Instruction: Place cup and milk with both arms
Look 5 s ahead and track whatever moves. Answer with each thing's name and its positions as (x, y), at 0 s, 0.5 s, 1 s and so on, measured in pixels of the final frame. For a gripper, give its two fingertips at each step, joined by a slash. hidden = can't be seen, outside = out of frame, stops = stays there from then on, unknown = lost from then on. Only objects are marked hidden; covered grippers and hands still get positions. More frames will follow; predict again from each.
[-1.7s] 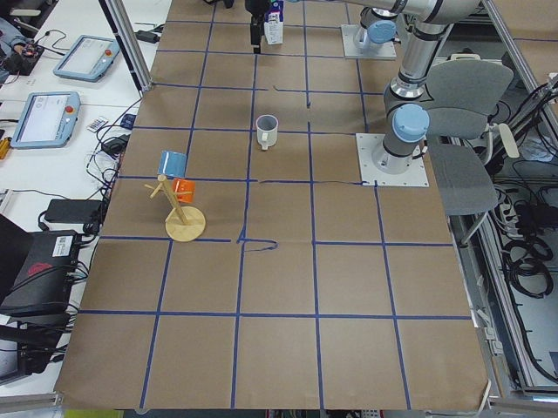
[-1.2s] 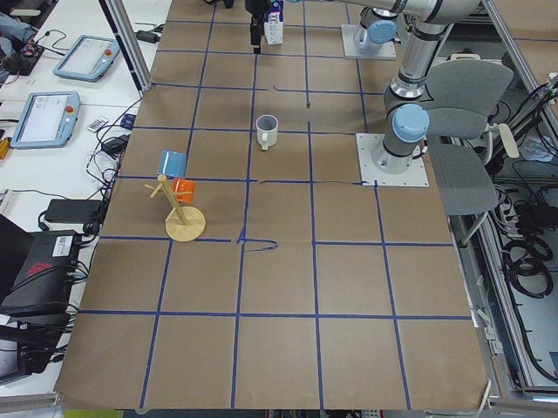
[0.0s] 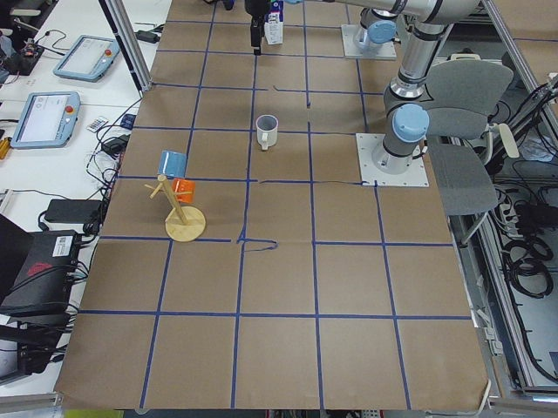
white mug: (267, 132) (267, 132) (267, 132) (267, 132) (267, 132) (267, 132) (263, 129) (261, 116) (275, 88) (284, 76) (289, 78)
robot's left gripper: (258, 56)/(261, 39) (255, 54)/(257, 35) (255, 55)/(256, 36) (259, 81)/(261, 63) (269, 116)/(273, 100) (271, 125)/(275, 113) (272, 121)/(272, 121) (257, 103)/(257, 102) (270, 71)/(270, 71) (297, 68)/(298, 68) (296, 69)/(296, 67)
robot's right gripper: outside outside outside outside outside outside outside (270, 2)/outside (272, 9)/outside (276, 13)/(272, 2) (278, 10)/outside

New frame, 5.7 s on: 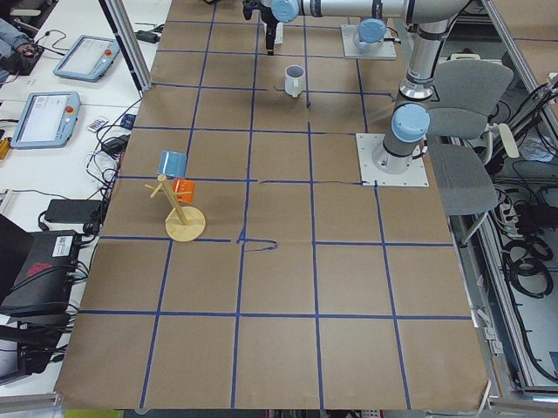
blue and white milk carton: (274, 22) (271, 21) (269, 20) (270, 23) (276, 34) (282, 45) (286, 51) (287, 53) (288, 55) stops
robot's left gripper: (271, 56)/(273, 40) (261, 58)/(263, 40) (264, 62)/(264, 44) stops
robot's right gripper: (278, 10)/(275, 1) (276, 10)/(274, 4) (272, 6)/(270, 2) (269, 11)/(269, 7) (273, 24)/(274, 20) (282, 35)/(283, 31) (289, 40)/(289, 36) (289, 42)/(289, 37) (290, 44)/(290, 40) stops

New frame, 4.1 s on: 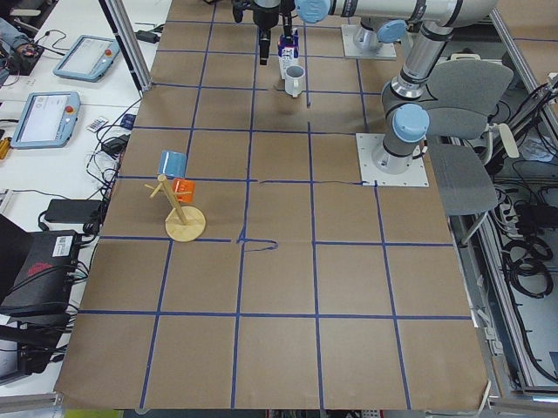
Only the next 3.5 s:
robot's right gripper: (290, 45)/(290, 40) (289, 45)/(290, 41) (289, 47)/(289, 43) (287, 47)/(288, 39) (282, 32)/(283, 20) (275, 4)/outside outside outside

